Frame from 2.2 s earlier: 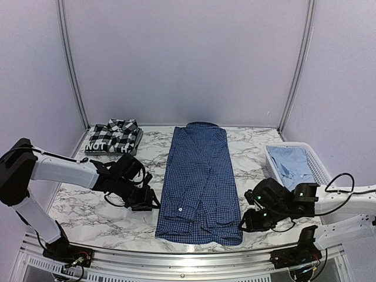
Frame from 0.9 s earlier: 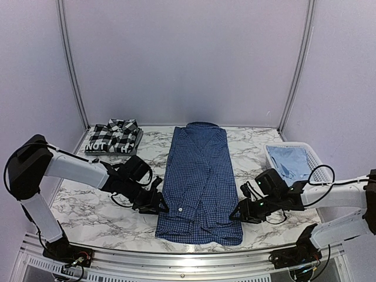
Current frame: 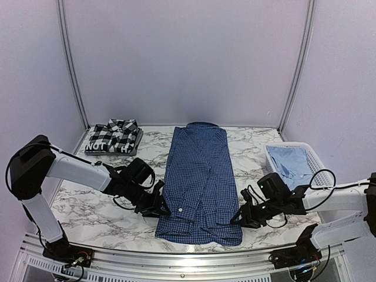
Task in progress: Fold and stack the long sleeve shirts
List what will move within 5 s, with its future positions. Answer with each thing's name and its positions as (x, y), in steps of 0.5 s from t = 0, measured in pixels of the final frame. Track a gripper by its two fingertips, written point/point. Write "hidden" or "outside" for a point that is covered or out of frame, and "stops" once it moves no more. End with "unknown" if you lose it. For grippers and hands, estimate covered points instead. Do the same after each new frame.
dark blue checked shirt: (199, 186) (199, 186) (199, 179) (198, 171) (197, 173) (197, 181) (197, 182) (197, 182) (197, 182) (198, 165) (198, 156)
robot's left gripper: (163, 217)/(170, 215) (164, 218)/(166, 217) (172, 211)/(172, 211) (174, 185)/(174, 185) (169, 185)/(169, 185) (160, 207)/(168, 200) (159, 209)/(171, 203) (166, 210)/(174, 205) (170, 209)/(170, 209) (171, 183)/(171, 183) (180, 153)/(180, 153)
robot's right gripper: (231, 222)/(237, 225) (232, 223)/(235, 225) (230, 217)/(230, 217) (224, 184)/(224, 184) (225, 186)/(225, 186) (226, 205)/(226, 205) (226, 205)/(226, 205) (225, 205)/(225, 205) (225, 205)/(225, 205) (221, 179)/(221, 179) (213, 156)/(213, 156)

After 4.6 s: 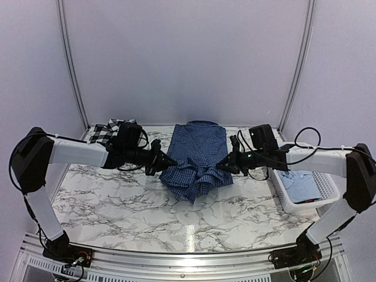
dark blue checked shirt: (198, 159) (197, 155) (195, 161) (193, 167) (191, 165) stops
robot's left gripper: (176, 165)/(176, 165) (179, 156)/(179, 156) (173, 171)/(173, 171) (170, 180)/(170, 180) (168, 168)/(168, 168) (163, 169)/(167, 161) (162, 163)/(168, 150) (161, 165)/(166, 151) (161, 165)/(166, 150) (162, 164)/(168, 147) (162, 159)/(169, 143)
robot's right gripper: (217, 166)/(217, 166) (213, 157)/(213, 157) (215, 168)/(215, 168) (215, 179)/(215, 179) (215, 166)/(215, 166) (213, 162)/(216, 165) (215, 154)/(224, 161) (205, 157)/(213, 158) (198, 177)/(200, 176) (202, 152)/(207, 152) (203, 148)/(213, 148)

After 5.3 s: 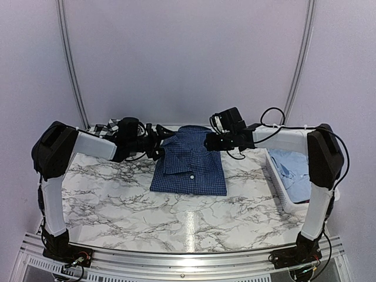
robot's left gripper: (168, 150)/(175, 134) (174, 149)/(181, 133) (173, 150)/(180, 133) (170, 151)/(178, 134) (160, 144)/(170, 129) (151, 149)/(160, 139) (150, 151)/(160, 141) (150, 152)/(160, 142) (152, 151)/(159, 144) (159, 155)/(166, 151) (164, 153)/(164, 153)
robot's right gripper: (206, 144)/(216, 144) (209, 157)/(218, 156) (215, 151)/(215, 151) (214, 150)/(221, 149) (191, 147)/(198, 146) (170, 176)/(178, 172) (170, 173)/(181, 170) (183, 155)/(196, 155) (193, 139)/(203, 140) (181, 146)/(186, 146) (183, 152)/(188, 151)

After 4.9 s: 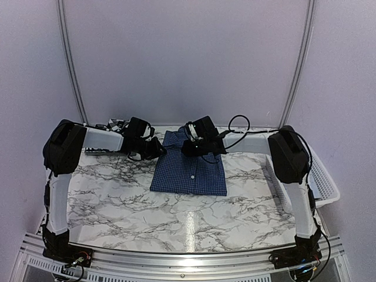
robot's left gripper: (163, 154)/(166, 152) (161, 156)/(161, 156) (153, 157)/(160, 153) (151, 165)/(158, 161) (149, 178)/(157, 175) (150, 181)/(157, 178) (149, 186)/(156, 184) (150, 187)/(156, 185) (151, 189)/(156, 187) (154, 190)/(154, 190) (150, 199)/(150, 199)
robot's right gripper: (183, 151)/(188, 150) (180, 154)/(187, 154) (178, 156)/(189, 155) (202, 141)/(210, 141) (216, 157)/(221, 158) (225, 157)/(232, 159) (222, 193)/(229, 194) (224, 193)/(231, 194) (222, 192)/(227, 193) (224, 193)/(225, 193) (227, 197)/(227, 197)

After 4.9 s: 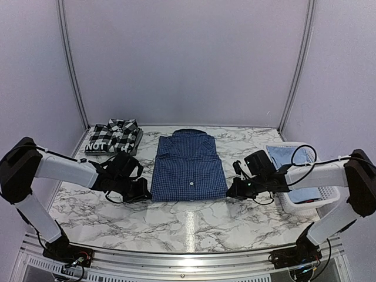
dark blue checked shirt: (189, 168) (187, 176) (187, 158) (192, 168) (192, 173) stops
robot's left gripper: (151, 197)/(151, 197) (144, 199)/(144, 199) (154, 136)/(154, 136) (158, 155)/(158, 155) (154, 147)/(155, 146) (149, 144)/(157, 139) (160, 173)/(165, 171) (158, 177)/(163, 175) (153, 169)/(159, 165) (149, 171)/(157, 167) (149, 179)/(159, 174)
robot's right gripper: (226, 194)/(226, 194) (231, 197)/(231, 197) (219, 133)/(219, 133) (218, 148)/(218, 148) (222, 146)/(222, 146) (217, 141)/(223, 142) (206, 161)/(211, 162) (212, 170)/(217, 171) (218, 171)/(224, 172) (218, 175)/(224, 176) (218, 186)/(223, 186)

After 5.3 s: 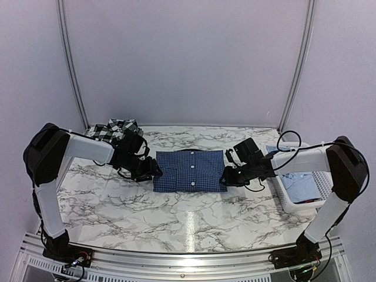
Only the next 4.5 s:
dark blue checked shirt: (190, 171) (190, 171) (190, 170) (190, 171) (173, 175) (166, 176) (161, 175) (150, 173) (134, 141) (167, 156)
robot's left gripper: (152, 178)/(162, 174) (155, 174)/(165, 171) (157, 172)/(165, 170) (162, 172)/(162, 172) (139, 176)/(139, 176) (137, 176)/(137, 176) (132, 168)/(132, 168) (124, 161)/(124, 161) (124, 120)/(124, 120) (209, 174)/(224, 173)
robot's right gripper: (220, 182)/(225, 182) (222, 177)/(228, 177) (221, 176)/(227, 177) (220, 177)/(227, 177) (212, 179)/(218, 179) (193, 172)/(196, 172) (195, 176)/(197, 176) (183, 178)/(184, 178) (163, 179)/(167, 179) (227, 153)/(236, 155)

